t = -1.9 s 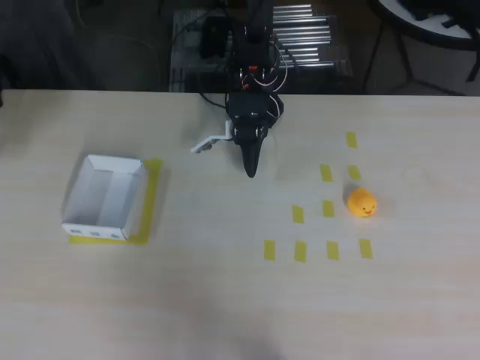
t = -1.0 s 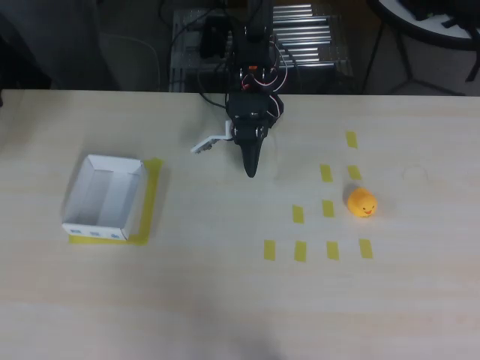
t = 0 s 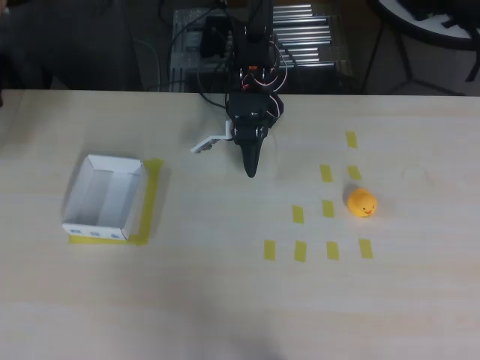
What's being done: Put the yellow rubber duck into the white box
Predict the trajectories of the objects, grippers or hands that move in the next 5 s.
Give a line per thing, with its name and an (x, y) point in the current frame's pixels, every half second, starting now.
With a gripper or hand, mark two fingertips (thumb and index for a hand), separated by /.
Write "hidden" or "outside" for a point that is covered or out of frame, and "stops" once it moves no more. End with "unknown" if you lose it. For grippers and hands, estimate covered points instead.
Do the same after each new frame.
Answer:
human hand: outside outside outside outside outside outside outside (7, 167)/(24, 156) (18, 177)/(37, 168) (19, 188)/(35, 180) (22, 193)/(28, 183)
gripper: (252, 178)/(252, 178) (252, 178)/(252, 178) (259, 179)/(259, 179) (258, 177)/(258, 177) (268, 145)/(268, 145) (288, 153)/(296, 158) (309, 169)/(348, 192) (350, 179)/(398, 200) (350, 181)/(396, 202) (350, 191)/(394, 214) (350, 195)/(392, 216)

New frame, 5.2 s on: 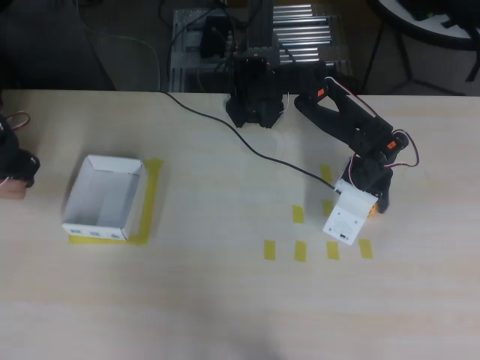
yellow rubber duck: (362, 202) hidden (299, 185) (186, 129) (132, 138) (115, 160) (108, 179) (109, 188) (109, 194) stops
human hand: (23, 196)/(25, 184) (13, 193)/(15, 181) outside outside outside outside outside outside outside outside outside
gripper: (347, 196)/(377, 212) (360, 202)/(369, 207) (308, 196)/(313, 201) (180, 130)/(177, 133) (127, 141)/(120, 144) (113, 162)/(107, 166) (106, 182)/(100, 186) (112, 187)/(99, 197) (118, 186)/(111, 192) (178, 159)/(178, 159) (238, 150)/(238, 150)

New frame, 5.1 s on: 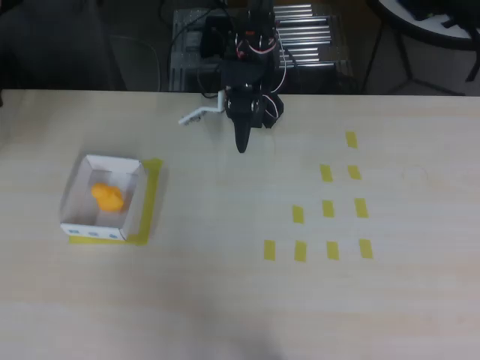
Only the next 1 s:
gripper: (242, 154)/(242, 154) (247, 170)/(247, 170) (247, 170)/(247, 170)

